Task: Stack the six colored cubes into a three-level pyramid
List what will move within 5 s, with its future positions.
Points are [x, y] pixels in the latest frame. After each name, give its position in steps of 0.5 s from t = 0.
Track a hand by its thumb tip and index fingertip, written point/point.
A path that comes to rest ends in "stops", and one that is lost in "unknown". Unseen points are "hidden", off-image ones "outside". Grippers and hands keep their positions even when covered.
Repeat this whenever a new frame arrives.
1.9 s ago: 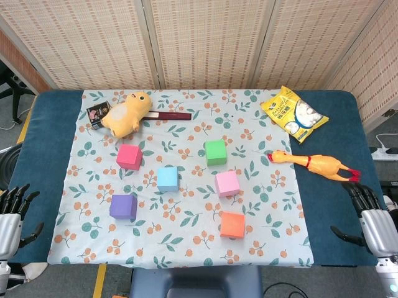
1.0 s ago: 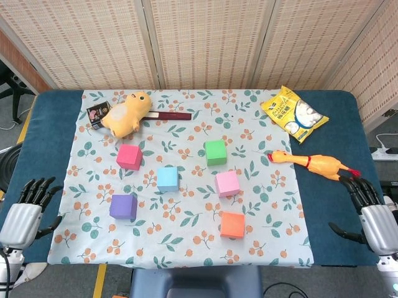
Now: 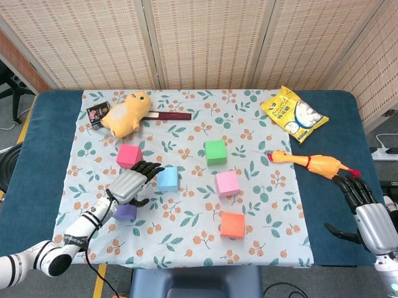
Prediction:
light blue cube: [168, 179] [168, 179] [168, 179] [169, 179] [175, 178] stops
red cube: [129, 157] [129, 157] [129, 157] [129, 157] [129, 157] [129, 157] [129, 157] [129, 157] [130, 157] [133, 158] [148, 172]
left robot hand: [149, 200]/[164, 168] [163, 193]/[178, 164] [163, 189]/[177, 161] [165, 188]/[174, 165] [171, 187]/[182, 165] [170, 187]/[183, 161] [151, 177]/[162, 146] [129, 168]/[139, 141] [126, 166]/[135, 142] [128, 166]/[135, 144] [142, 181]/[150, 157]
right robot hand: [325, 224]/[333, 178] [325, 224]/[332, 178] [325, 222]/[333, 176] [326, 223]/[335, 177] [329, 223]/[339, 177] [331, 224]/[342, 178] [331, 225]/[342, 178] [329, 225]/[340, 179] [331, 226]/[342, 180] [330, 227]/[341, 181] [333, 231]/[345, 184]

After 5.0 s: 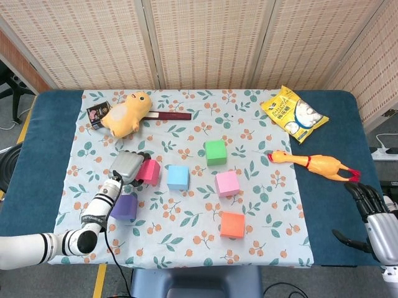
red cube: [148, 172] [154, 175] [156, 177] [155, 178] [155, 178] [156, 177] stops
left robot hand: [142, 181]/[150, 157] [150, 184]/[156, 160] [153, 186]/[160, 158] [147, 189]/[159, 159] [149, 187]/[161, 160] [151, 186]/[160, 162] [154, 186]/[161, 162] [155, 185]/[163, 162] [155, 186]/[164, 160] [155, 188]/[165, 159] [125, 168]/[128, 136]
right robot hand: [333, 231]/[345, 184] [334, 231]/[346, 185] [335, 231]/[348, 185] [335, 231]/[348, 184] [335, 231]/[348, 184] [335, 230]/[348, 184] [337, 231]/[350, 184] [339, 230]/[352, 184] [340, 231]/[354, 184] [340, 230]/[354, 184] [320, 224]/[324, 178]

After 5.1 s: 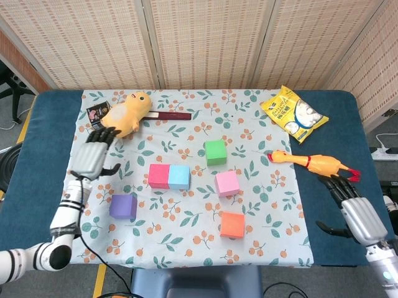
light pink cube: [227, 184] [227, 184] [227, 184] [227, 184] [225, 183] [213, 179] [203, 178] [201, 178] stops
left robot hand: [119, 165]/[121, 131] [58, 188]/[56, 155] [39, 215]/[35, 183] [32, 219]/[27, 186] [29, 218]/[23, 185] [28, 220]/[21, 188] [27, 222]/[20, 189] stops
right robot hand: [317, 222]/[318, 177] [274, 207]/[260, 168] [252, 202]/[232, 169] [242, 197]/[221, 169] [232, 192]/[218, 170] [219, 187]/[209, 163] [208, 187]/[198, 163] [205, 187]/[196, 163] [203, 187]/[193, 162] [201, 187]/[189, 158] [202, 187]/[190, 159]

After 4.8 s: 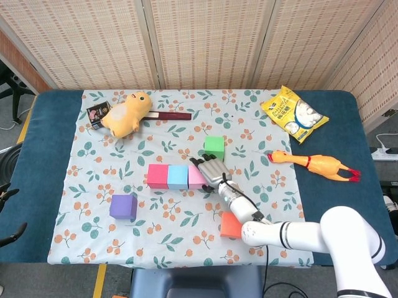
purple cube: [123, 207] [123, 207] [123, 207] [123, 207] [123, 207] [123, 207] [123, 207] [123, 207] [123, 207] [124, 206] [126, 190]
left robot hand: [26, 223]/[19, 190] [26, 223]/[18, 190] [27, 224]/[19, 190] [34, 221]/[29, 188] [34, 222]/[28, 188] [36, 221]/[31, 188] [70, 221]/[75, 188] [100, 221]/[113, 189] [111, 220]/[126, 190] [116, 217]/[129, 192] [118, 201]/[130, 176]
right robot hand: [203, 186]/[190, 159] [201, 187]/[188, 160] [203, 188]/[190, 159] [226, 194]/[214, 163] [214, 197]/[202, 168] [213, 197]/[200, 168] [246, 189]/[235, 155] [276, 196]/[268, 159] [287, 201]/[281, 163] [293, 202]/[288, 164] [296, 204]/[291, 166]

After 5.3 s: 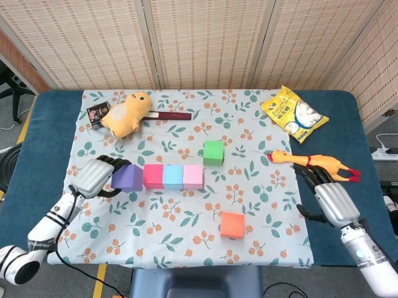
purple cube: [127, 178] [147, 169] [158, 167] [162, 169] stops
left robot hand: [120, 189]/[131, 163] [140, 180]/[151, 153] [152, 177]/[163, 151] [155, 179]/[166, 153] [155, 180]/[165, 154] [155, 180]/[165, 155] [154, 180]/[167, 153] [150, 182]/[163, 150] [126, 174]/[133, 137] [83, 186]/[86, 148] [62, 195]/[60, 158]
right robot hand: [297, 206]/[293, 166] [301, 209]/[298, 170] [302, 209]/[300, 171] [305, 210]/[302, 171] [305, 209]/[303, 170] [306, 210]/[304, 170] [307, 209]/[305, 171] [308, 209]/[306, 170] [295, 204]/[291, 164] [255, 183]/[245, 144] [228, 167]/[215, 133]

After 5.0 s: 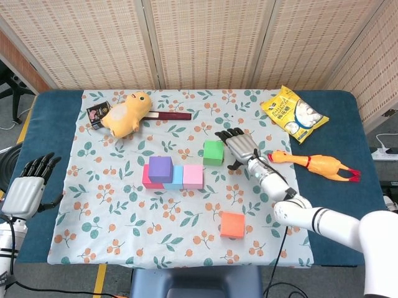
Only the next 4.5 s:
green cube: [213, 153] [213, 153] [213, 153] [212, 153] [210, 156] [203, 166] [193, 168] [188, 167] stops
left robot hand: [62, 195]/[60, 158] [58, 196]/[55, 158] [57, 197]/[54, 159] [54, 198]/[51, 161] [49, 202]/[46, 165] [47, 206]/[44, 168] [49, 207]/[47, 169] [50, 208]/[49, 170] [49, 209]/[46, 171] [47, 210]/[45, 172]
right robot hand: [228, 167]/[215, 133] [223, 165]/[209, 133] [218, 164]/[207, 138] [216, 164]/[206, 138] [215, 168]/[201, 140] [208, 178]/[194, 151] [198, 180]/[185, 152] [192, 179]/[179, 150] [190, 178]/[176, 145] [193, 178]/[179, 147]

